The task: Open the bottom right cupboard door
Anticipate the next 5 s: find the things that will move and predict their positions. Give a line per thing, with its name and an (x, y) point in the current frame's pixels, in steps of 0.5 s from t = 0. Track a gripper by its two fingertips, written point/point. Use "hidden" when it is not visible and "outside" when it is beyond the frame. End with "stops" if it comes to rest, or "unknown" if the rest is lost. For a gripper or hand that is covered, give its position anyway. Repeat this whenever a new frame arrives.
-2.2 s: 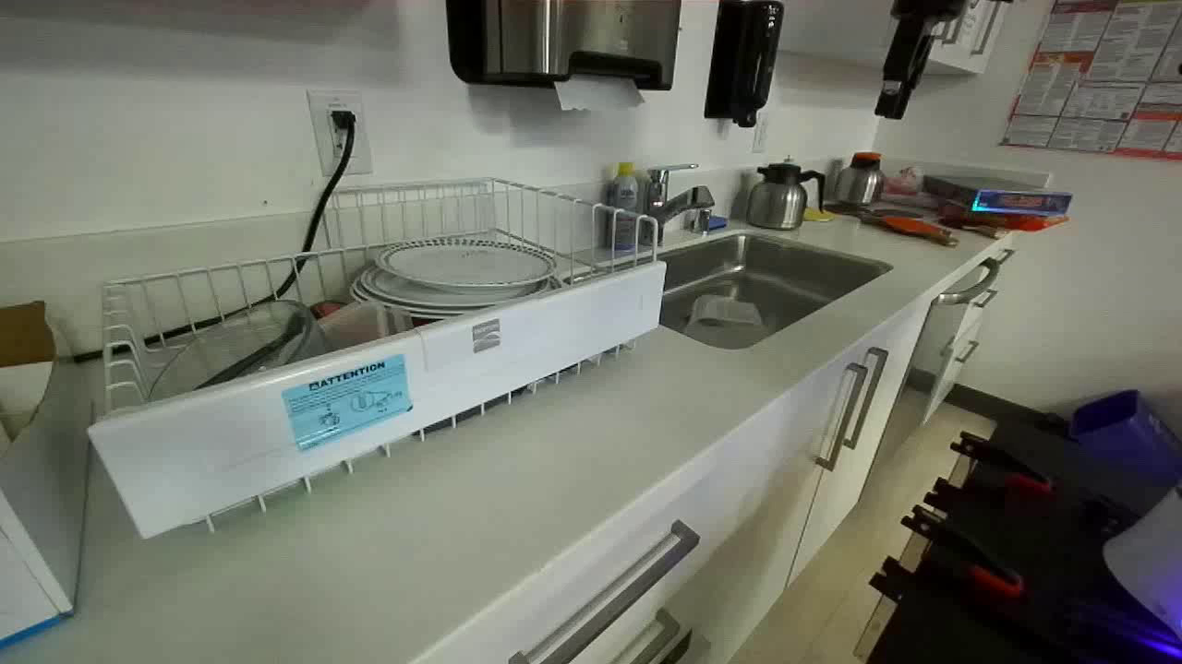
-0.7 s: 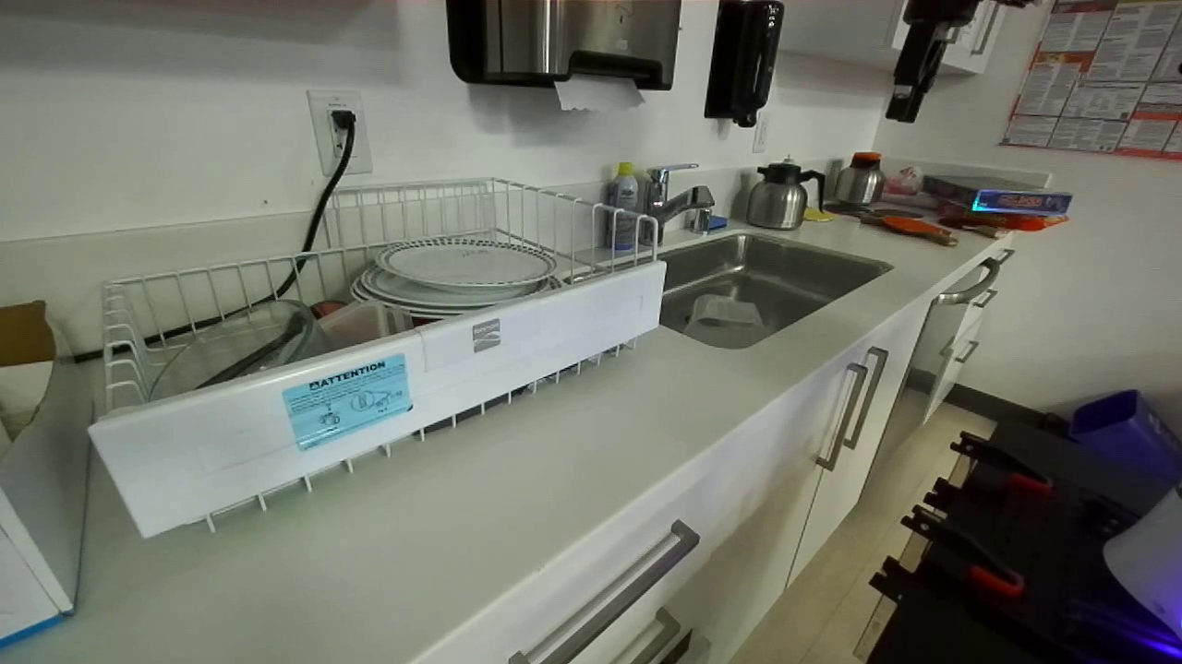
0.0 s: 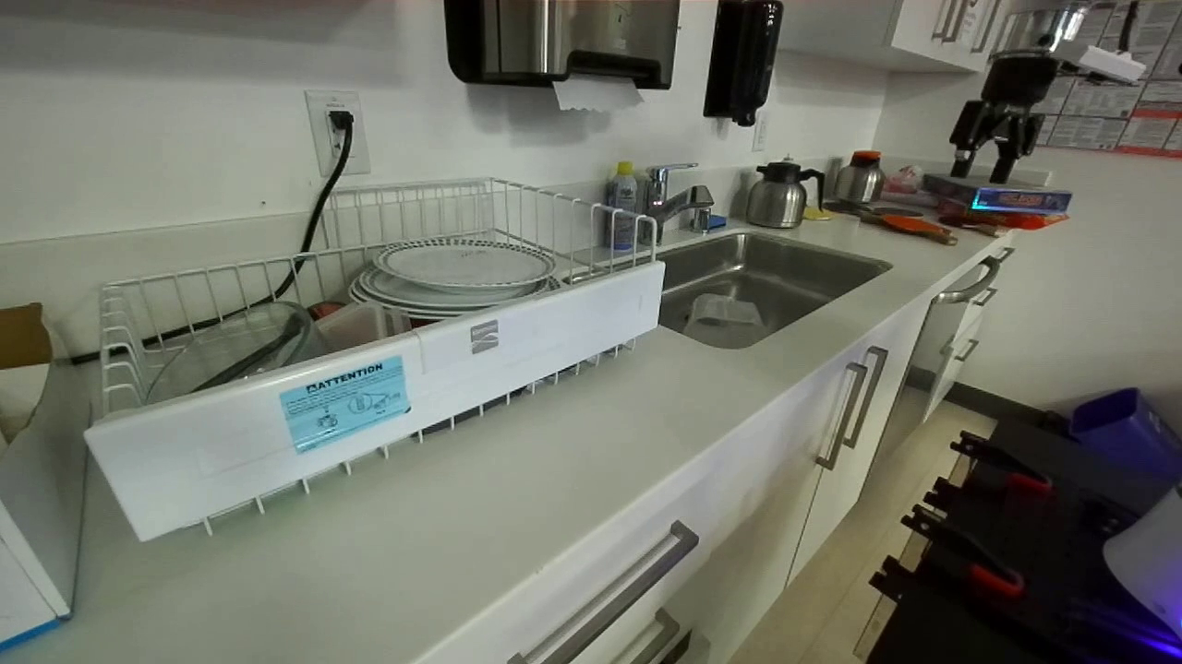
gripper: (992, 183)/(958, 178) (997, 216)/(955, 211) (1022, 221)/(972, 210) (1059, 272)/(1003, 248) (1030, 330)/(985, 293) (989, 349)/(953, 309) (986, 350)/(954, 311) (992, 371)/(970, 337) (972, 375)/(966, 350) (959, 372)/(955, 351) (933, 369)/(933, 347)

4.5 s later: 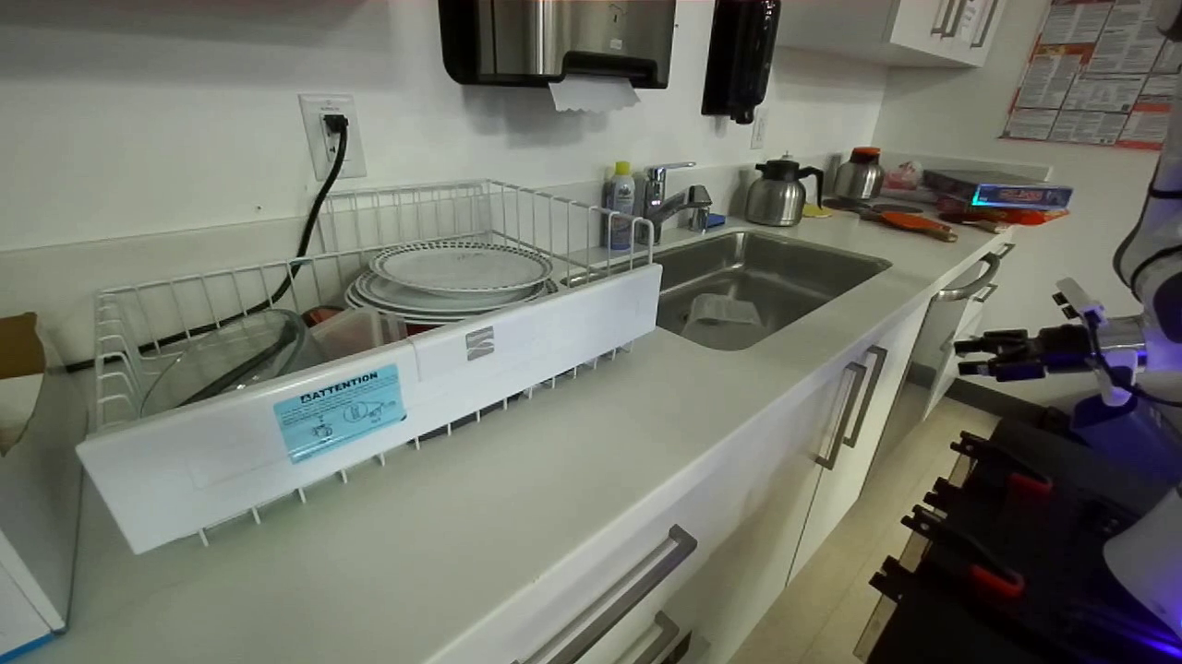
white cupboard door with metal handle: (861, 432) (861, 432) (861, 432) (861, 432) (861, 432) (861, 432) (862, 433) (873, 438) (890, 445) (916, 449) (946, 451)
gripper: (959, 372)/(955, 351) (935, 369)/(935, 347) (907, 375)/(909, 354) (903, 379)/(905, 357) (882, 375)/(885, 355) (867, 371)/(870, 360) (872, 365)/(873, 362) (896, 373)/(896, 369) (931, 383)/(930, 378) (976, 393)/(972, 388) (1055, 397)/(1049, 392)

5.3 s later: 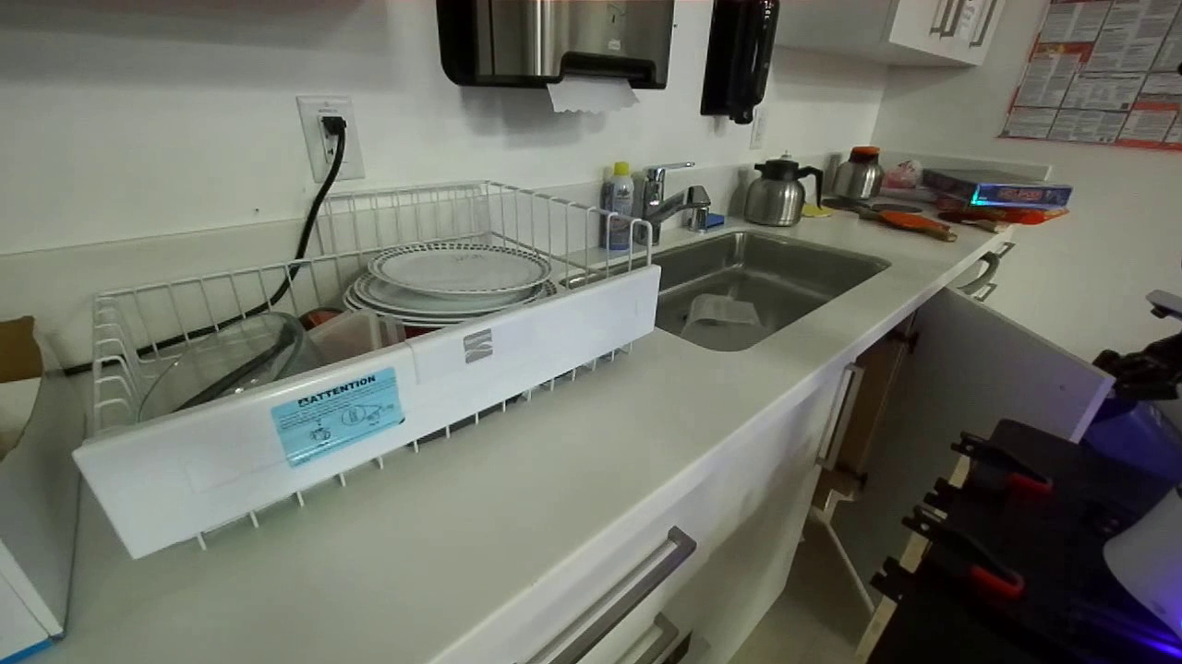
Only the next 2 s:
white cupboard door with metal handle: (962, 452) (976, 449) (990, 446) stops
gripper: (1079, 397)/(1072, 392) (1104, 396)/(1096, 391) (1126, 392)/(1105, 380) (1140, 385)/(1096, 358) (1138, 378)/(1088, 356)

